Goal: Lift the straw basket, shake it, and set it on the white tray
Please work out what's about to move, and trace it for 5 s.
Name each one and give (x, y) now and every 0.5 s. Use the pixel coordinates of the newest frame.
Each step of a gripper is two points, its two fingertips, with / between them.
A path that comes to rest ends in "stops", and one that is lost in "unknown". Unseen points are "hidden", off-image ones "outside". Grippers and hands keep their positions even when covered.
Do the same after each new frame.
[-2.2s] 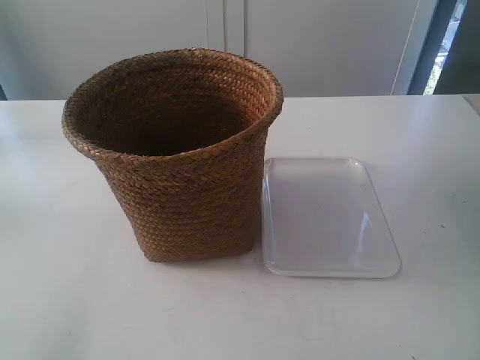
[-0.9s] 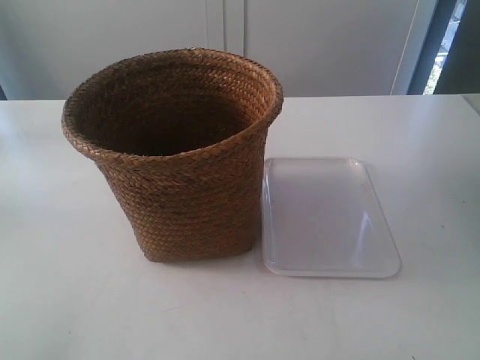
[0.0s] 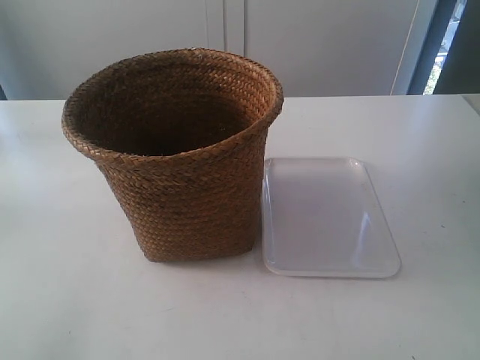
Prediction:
robot's left gripper: outside outside outside outside outside outside (33, 76)/(36, 75) (34, 92)/(62, 82) (52, 110)/(91, 93) (64, 122)/(102, 106) (70, 133)/(107, 118)
robot's right gripper: outside outside outside outside outside outside (353, 25)/(358, 26) (313, 48)/(335, 54) (286, 61)/(331, 77) (257, 73)/(304, 88) (252, 92)/(299, 107)

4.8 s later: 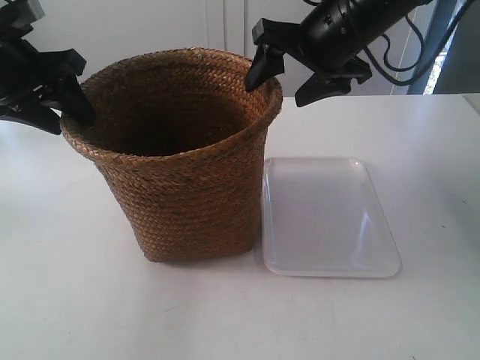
brown straw basket: (179, 152) (179, 152) (179, 152) (179, 152) (184, 148) (176, 101) (167, 99) (157, 110) (152, 115) (151, 118) (150, 122)
large red cylinder: hidden hidden hidden hidden hidden (169, 148) (160, 162) (149, 179) (143, 187) (143, 192) (143, 194)
large red cylinder: hidden hidden hidden hidden hidden (193, 150) (188, 166) (182, 185) (179, 193) (179, 197) (180, 198)
medium red cylinder: hidden hidden hidden hidden hidden (195, 132) (188, 140) (179, 150) (175, 155) (175, 159) (175, 161)
small red cylinder: hidden hidden hidden hidden hidden (227, 136) (220, 144) (210, 154) (205, 159) (206, 162) (206, 164)
robot's left gripper: (68, 129)/(105, 113) (81, 132)/(116, 114) (90, 133)/(126, 117) (93, 133)/(123, 120) (109, 123)/(120, 117) (89, 66)/(101, 60) (66, 91)/(80, 86) (56, 111)/(69, 105) (61, 88)/(74, 82) (63, 100)/(76, 95) (57, 107)/(69, 102)
robot's right gripper: (248, 88)/(294, 103) (247, 98)/(296, 107) (244, 111)/(293, 116) (246, 118)/(289, 122) (259, 124)/(266, 125) (256, 73)/(264, 73) (254, 107)/(262, 106) (264, 129)/(273, 128) (244, 118)/(252, 116) (244, 124)/(253, 123) (247, 129)/(255, 129)

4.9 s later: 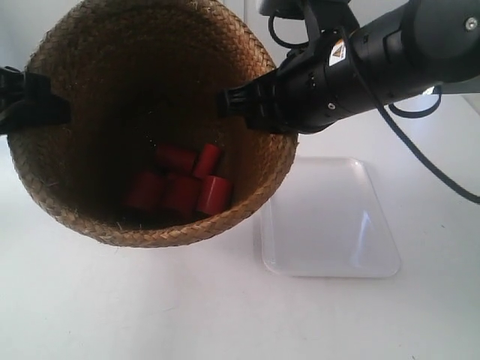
brown straw basket: (151, 120) (149, 132) (148, 135) (147, 139) (144, 139) (138, 134) (132, 120) (127, 134) (120, 137) (117, 133) (116, 124)
large red cylinder: (144, 191) (138, 204) (137, 207) (136, 210) (131, 211) (121, 208) (150, 97) (111, 171) (109, 184) (115, 181) (110, 184)
large red cylinder: (181, 195) (175, 209) (174, 212) (173, 216) (169, 219) (160, 222) hidden (135, 230) (142, 217) (140, 216) (133, 218)
large red cylinder: (215, 195) (209, 210) (208, 213) (207, 216) (204, 219) (197, 221) (180, 117) (175, 195) (172, 211) (171, 211) (167, 215)
medium red cylinder: (175, 158) (172, 171) (171, 175) (170, 179) (169, 184) (168, 191) (187, 79) (156, 161) (155, 172) (167, 174) (168, 182)
small red cylinder: (207, 161) (203, 175) (202, 178) (202, 182) (202, 187) (205, 196) (216, 135) (195, 184) (187, 191) (191, 193) (191, 198)
robot's left gripper: (59, 105)/(72, 100) (58, 115)/(71, 111) (59, 130)/(72, 126) (56, 124)/(69, 121) (32, 71)/(45, 66) (41, 114)/(54, 111) (35, 106)/(48, 102) (30, 106)/(44, 102) outside (21, 84)/(35, 81) (10, 82)/(25, 80)
robot's right gripper: (245, 122)/(254, 121) (249, 141)/(258, 140) (251, 155)/(260, 154) (248, 150)/(256, 149) (242, 90)/(251, 89) (238, 150)/(247, 148) (224, 128)/(234, 126) (219, 157)/(228, 155) (204, 29)/(216, 27) (214, 153)/(223, 150) (217, 151)/(226, 149)

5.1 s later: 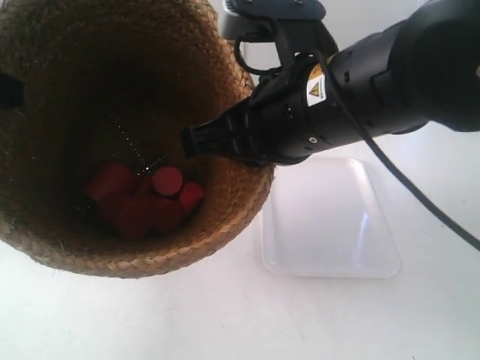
brown straw basket: (116, 121) (133, 49) (126, 133) (123, 140) (124, 138) (126, 134) (128, 130) (124, 135) (158, 112) (241, 49) (337, 78)
large red cylinder: (109, 183) (138, 91) (149, 169) (147, 175) (154, 176) (163, 177) (172, 177) (160, 188) (178, 178) (241, 122) (324, 150)
large red cylinder: (132, 217) (163, 124) (158, 213) (139, 224) (143, 226) (152, 226) (162, 225) (143, 224) (156, 198) (238, 142) (323, 165)
large red cylinder: (166, 214) (205, 119) (116, 208) (111, 212) (119, 213) (130, 213) (142, 212) (151, 223) (204, 210) (277, 142) (362, 160)
medium red cylinder: (167, 181) (205, 82) (187, 209) (183, 212) (187, 208) (194, 202) (200, 197) (196, 207) (225, 193) (287, 126) (371, 148)
small red cylinder: (190, 197) (232, 99) (179, 229) (170, 232) (175, 231) (184, 229) (192, 226) (185, 228) hidden hidden hidden
robot's left gripper: (10, 82)/(24, 80) outside/(2, 18) (16, 92)/(29, 89) (18, 101)/(32, 98) (18, 99)/(31, 96) (18, 108)/(31, 104) (10, 93)/(23, 89) outside (15, 85)/(28, 83) (144, 16)/(155, 8) (249, 61)/(261, 54)
robot's right gripper: (220, 149)/(229, 147) (236, 44)/(247, 43) (229, 152)/(238, 149) (228, 156)/(237, 154) (226, 161)/(235, 158) (238, 146)/(247, 144) (237, 142)/(246, 140) (230, 22)/(242, 21) (235, 146)/(245, 143) (341, 60)/(350, 59) (404, 68)/(413, 66)

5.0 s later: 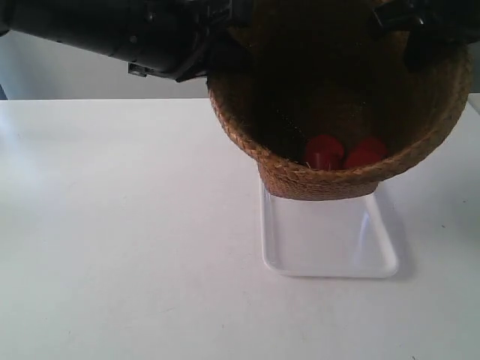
brown straw basket: (337, 78) (341, 107) (342, 118) (343, 129) (342, 131) (341, 132) (338, 135) (334, 137) stops
large red cylinder: (324, 150) (323, 174) (324, 182) (325, 191) (323, 192) (322, 193) hidden hidden hidden hidden hidden
large red cylinder: (362, 160) (356, 175) (357, 184) (358, 193) (354, 196) (353, 199) hidden hidden hidden hidden hidden
robot's left gripper: (249, 61)/(261, 54) (259, 95)/(270, 88) (257, 109)/(268, 103) (254, 125)/(274, 117) (256, 120)/(275, 112) (252, 121)/(281, 111) (243, 119)/(295, 101) (241, 117)/(298, 101) (237, 92)/(295, 73) (225, 66)/(285, 50) outside
robot's right gripper: (404, 68)/(413, 66) (403, 96)/(411, 93) (398, 112)/(406, 110) (404, 117)/(412, 115) (403, 125)/(412, 123) (403, 126)/(417, 122) (384, 132)/(447, 115) (393, 124)/(457, 106) (392, 109)/(456, 90) (392, 100)/(457, 81) (424, 7)/outside

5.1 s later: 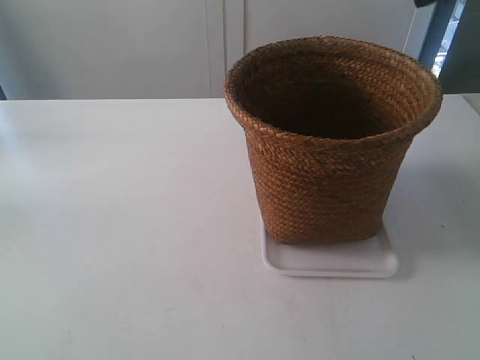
robot's right gripper: outside outside outside (468, 117)/(468, 117) (446, 183)/(446, 183) stops

